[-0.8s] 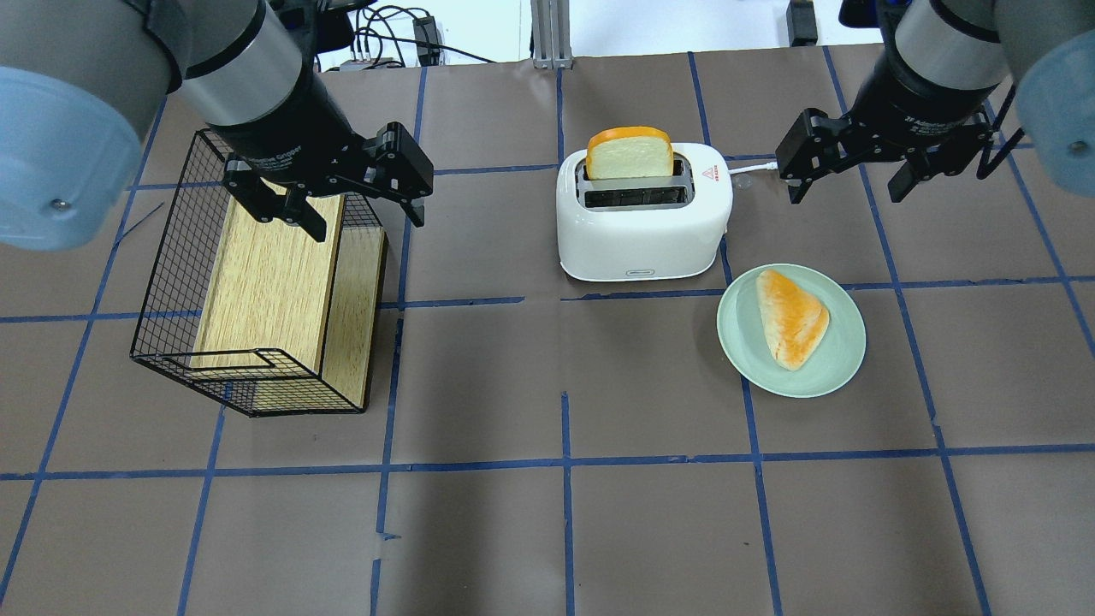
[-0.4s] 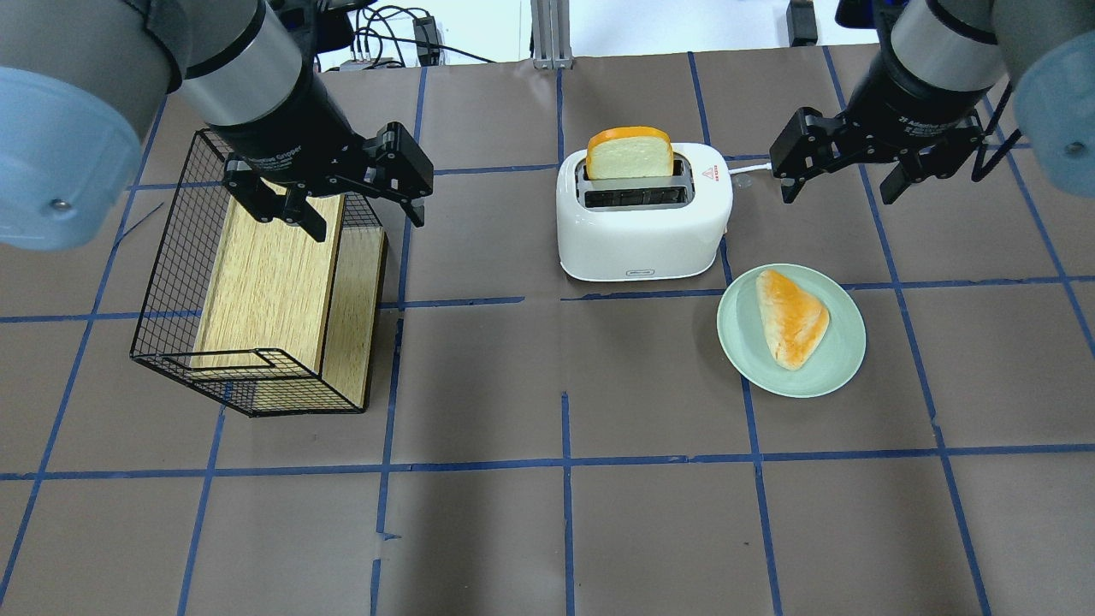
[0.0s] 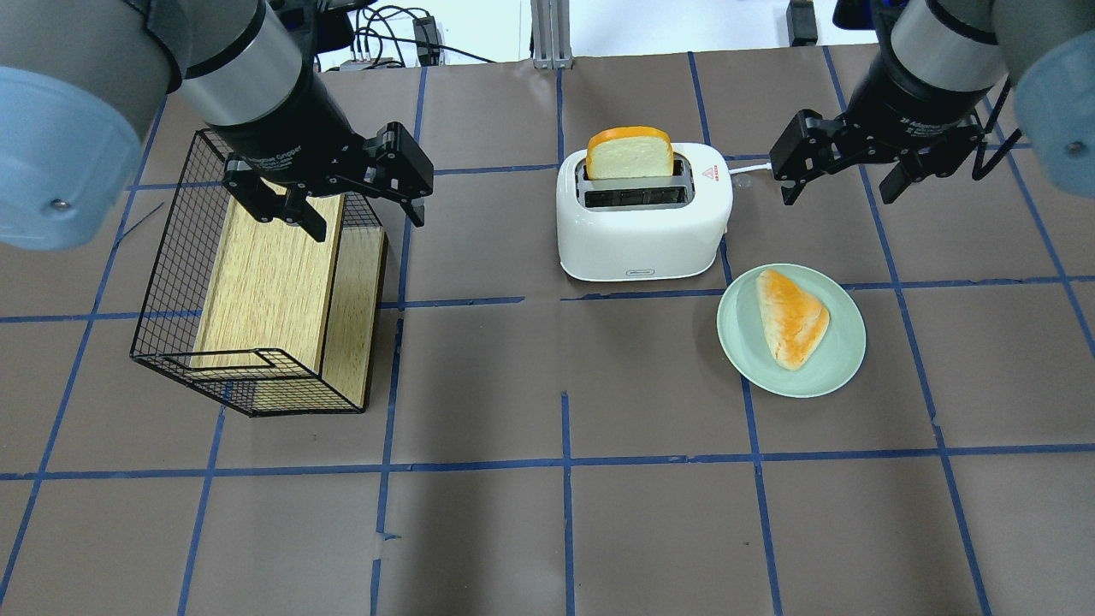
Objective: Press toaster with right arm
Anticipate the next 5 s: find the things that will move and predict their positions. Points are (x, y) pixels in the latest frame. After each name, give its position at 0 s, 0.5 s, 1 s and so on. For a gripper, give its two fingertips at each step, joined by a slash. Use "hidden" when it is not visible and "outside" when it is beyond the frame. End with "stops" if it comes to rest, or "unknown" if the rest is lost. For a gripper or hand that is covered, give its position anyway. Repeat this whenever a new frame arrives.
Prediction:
right gripper: (789, 202)/(888, 200) (791, 196)/(824, 189) (792, 189)/(805, 188) (786, 179)/(811, 182) (776, 186)/(805, 189) (761, 188)/(791, 192) (748, 190)/(778, 195) (744, 196)/(774, 200) (741, 201)/(770, 205) stops

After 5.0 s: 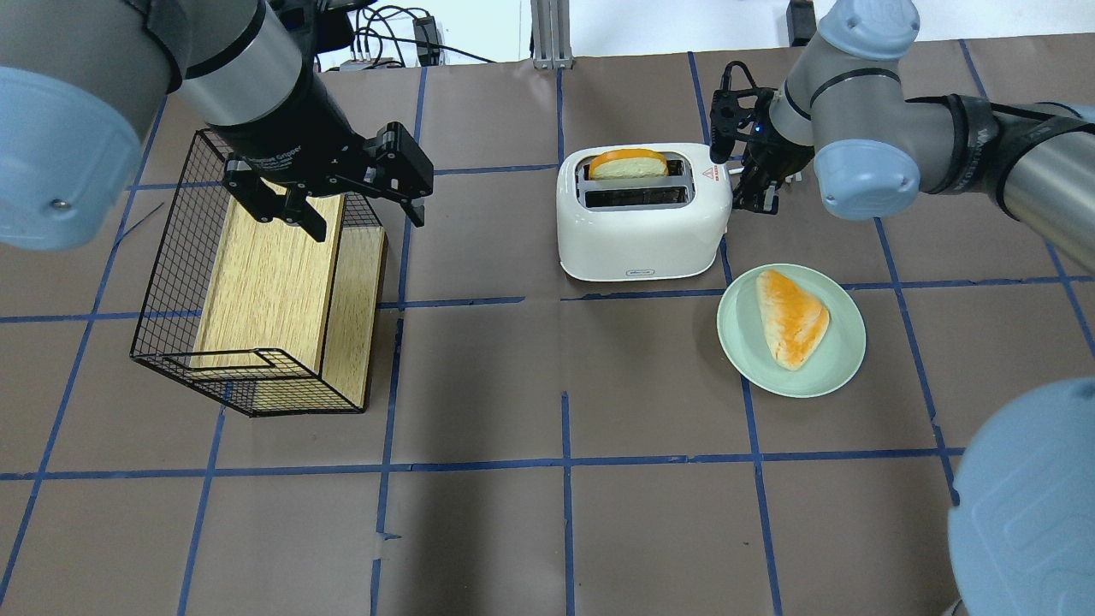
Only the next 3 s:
right gripper: (739, 209)/(768, 212) (741, 205)/(772, 209) (746, 199)/(778, 202) (773, 178)/(803, 180) (785, 186)/(806, 182) (785, 198)/(799, 191) (785, 212)/(860, 204)

